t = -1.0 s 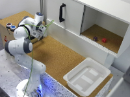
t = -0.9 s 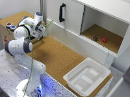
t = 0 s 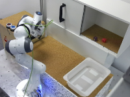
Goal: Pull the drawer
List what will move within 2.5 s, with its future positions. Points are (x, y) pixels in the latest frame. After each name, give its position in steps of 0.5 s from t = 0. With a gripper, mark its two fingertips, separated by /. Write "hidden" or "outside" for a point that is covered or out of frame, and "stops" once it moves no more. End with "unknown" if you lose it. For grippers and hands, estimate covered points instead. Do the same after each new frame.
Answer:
gripper: (38, 35)/(32, 32) (38, 36)/(33, 32) (39, 38)/(34, 33) (39, 38)/(35, 34) (38, 37)/(37, 35) (38, 37)/(37, 35)

